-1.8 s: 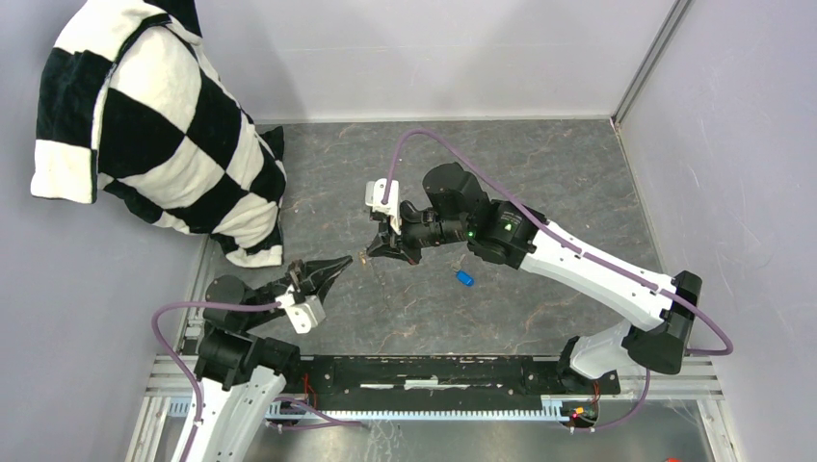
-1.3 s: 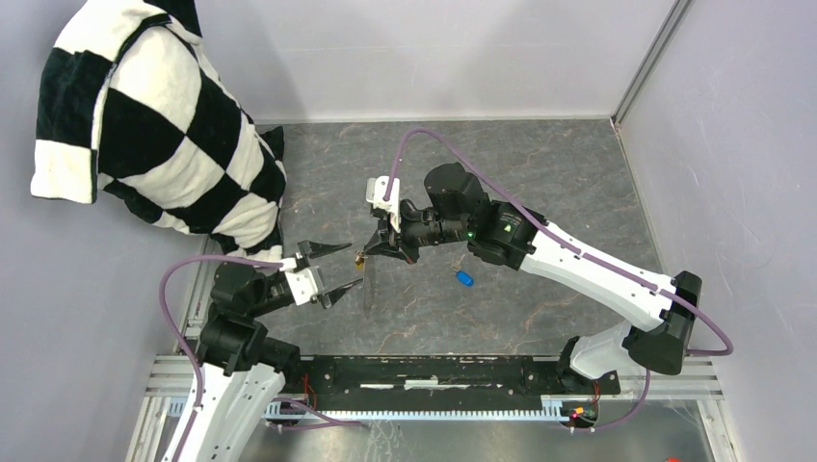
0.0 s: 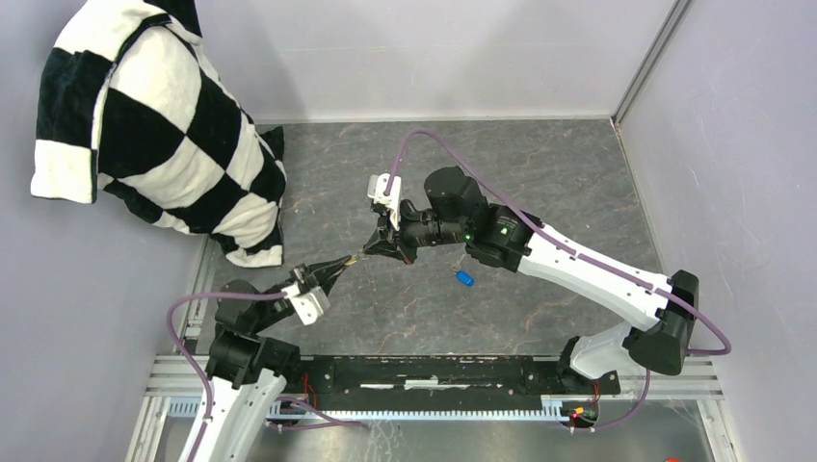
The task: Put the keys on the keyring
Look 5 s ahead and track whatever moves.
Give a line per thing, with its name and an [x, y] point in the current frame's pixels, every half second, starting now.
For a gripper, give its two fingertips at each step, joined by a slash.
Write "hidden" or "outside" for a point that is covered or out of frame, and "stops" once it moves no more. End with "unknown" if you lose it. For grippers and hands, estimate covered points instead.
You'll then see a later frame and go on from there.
large metal keyring: [370, 277] [368, 283] [373, 285] [378, 287] [379, 287] [376, 290] [377, 290] [377, 292] [371, 295] stops
yellow-tagged key: [352, 260] [356, 270] [364, 270] [370, 270] [368, 276] [370, 274] [369, 273] stops
robot's left gripper: [352, 257]/[352, 257] [356, 269]/[358, 279] [346, 259]/[352, 277] [364, 259]/[366, 274] [366, 257]/[368, 267] [366, 256]/[369, 269] [369, 263]/[369, 263] [368, 270]/[368, 270] [363, 272]/[363, 272] stops
robot's right gripper: [365, 247]/[365, 247] [362, 254]/[362, 254] [374, 255]/[374, 255] [376, 254]/[376, 254] [374, 257]/[374, 257] [373, 258]/[373, 258] [371, 259]/[371, 259] [373, 263]/[374, 236] [369, 277]/[367, 258] [362, 275]/[361, 263] [360, 271]/[360, 271]

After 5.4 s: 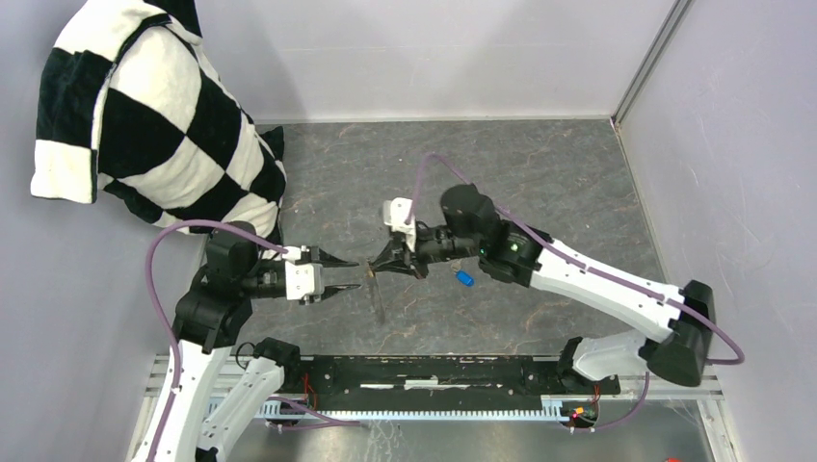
large metal keyring: [377, 294] [371, 300] [367, 292] [363, 289] [366, 289] [368, 290] [369, 293] [363, 304] [365, 305] [367, 299] [366, 298]
robot's right gripper: [371, 267]/[371, 267] [362, 263]/[362, 263] [364, 266]/[364, 266] [364, 266]/[364, 266] [362, 265]/[362, 265] [361, 266]/[361, 266] [360, 264]/[360, 264] [363, 264]/[363, 264] [363, 272]/[363, 272] [353, 248]/[352, 232] [359, 270]/[356, 257]

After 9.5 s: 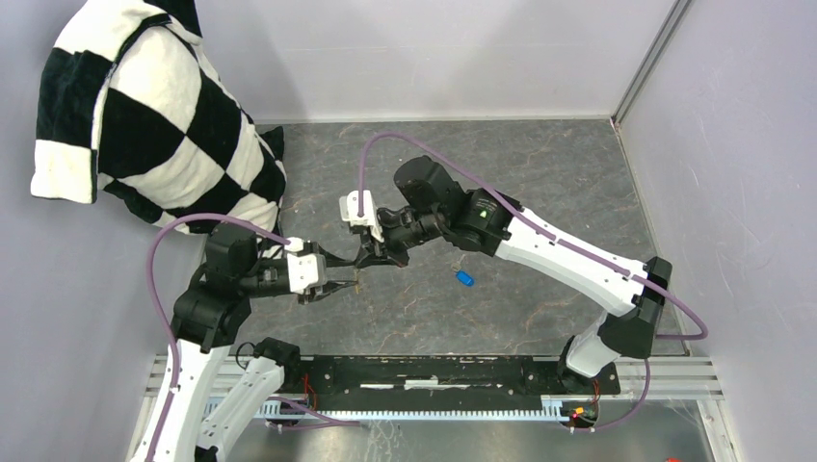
large metal keyring: [359, 295] [365, 283] [360, 277] [359, 274] [357, 275] [360, 285] [383, 283] [377, 282] [370, 284] [376, 292] [370, 285]
yellow-tagged key: [356, 282] [351, 268] [354, 268] [355, 264] [354, 253] [356, 253] [358, 264] [359, 267] [360, 270] stops
robot's left gripper: [356, 264]/[358, 279] [353, 254]/[359, 278] [357, 247]/[364, 273] [357, 243]/[364, 268] [345, 230]/[355, 251] [353, 247]/[355, 253] [358, 268]/[358, 268] [359, 266]/[361, 282] [354, 257]/[357, 272] [359, 260]/[360, 268] [356, 264]/[357, 277]
robot's right gripper: [356, 263]/[356, 263] [356, 254]/[356, 254] [357, 254]/[357, 254] [360, 254]/[360, 254] [365, 246]/[365, 246] [364, 245]/[364, 245] [361, 247]/[361, 247] [360, 247]/[360, 247] [361, 252]/[361, 252] [360, 258]/[360, 258] [361, 260]/[361, 260]

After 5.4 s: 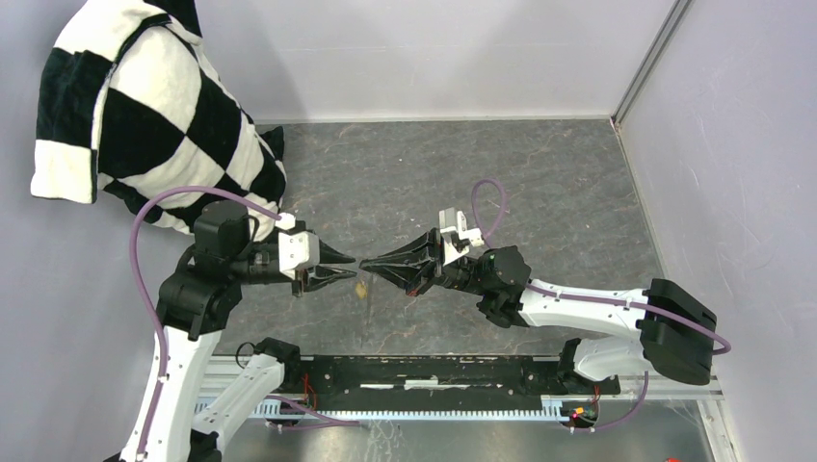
large metal keyring: [369, 294] [371, 317] [373, 341] [373, 343] [375, 319] [398, 294] [407, 288] [407, 288] [407, 288] [405, 285] [394, 269]
yellow-tagged key: [361, 290] [385, 319] [409, 347] [411, 350] [412, 336] [425, 319] stops
robot's left gripper: [356, 260]/[357, 270] [355, 269]/[356, 283] [347, 279]/[347, 298] [316, 227]/[330, 247] [305, 200]/[327, 222] [308, 208]/[333, 235] [347, 254]/[361, 277] [363, 266]/[375, 284] [374, 266]/[382, 277] [378, 275]/[378, 275] [385, 237]/[385, 237]
robot's right gripper: [361, 263]/[361, 263] [368, 261]/[368, 258] [405, 319]/[409, 305] [360, 335]/[357, 316] [364, 323]/[363, 309] [400, 280]/[407, 267] [420, 240]/[433, 226] [433, 241]/[445, 230] [435, 240]/[443, 231] [438, 237]/[443, 231] [433, 226]/[443, 215]

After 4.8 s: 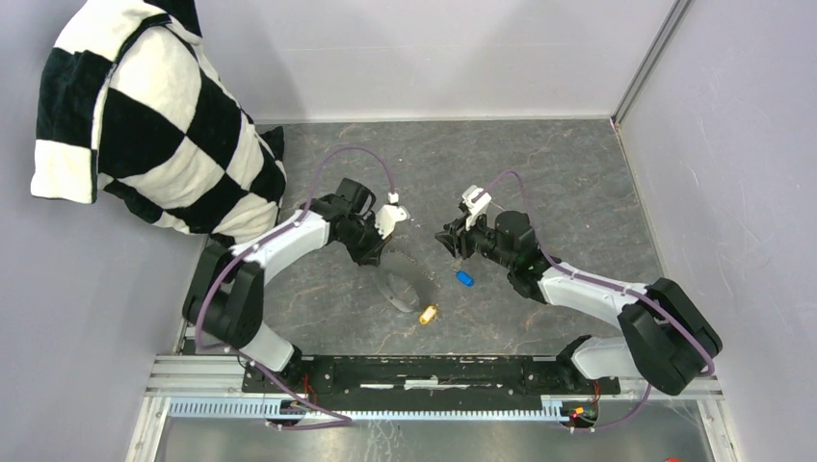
large metal keyring: [402, 281] [378, 245] [403, 265] [407, 252] [386, 253] [396, 260] [401, 269] [399, 278] [403, 282] [401, 282] [395, 280]
yellow-tagged key: [428, 314] hidden [415, 308] [431, 290] [363, 282] [386, 286] [398, 298] [402, 315] [421, 324] [417, 337] [403, 321]
robot's left gripper: [379, 263]/[379, 263] [388, 227]/[388, 227] [392, 235]/[392, 235] [396, 234]/[396, 234] [395, 237]/[395, 237] [389, 238]/[389, 256] [390, 242]/[391, 255] [395, 247]/[394, 257] [392, 247]/[391, 264] [390, 243]/[390, 260] [390, 255]/[390, 255]
robot's right gripper: [436, 234]/[444, 226] [433, 202]/[443, 188] [414, 239]/[416, 214] [401, 243]/[401, 225] [395, 234]/[395, 234] [404, 241]/[404, 241] [403, 244]/[403, 244] [396, 251]/[396, 251] stops

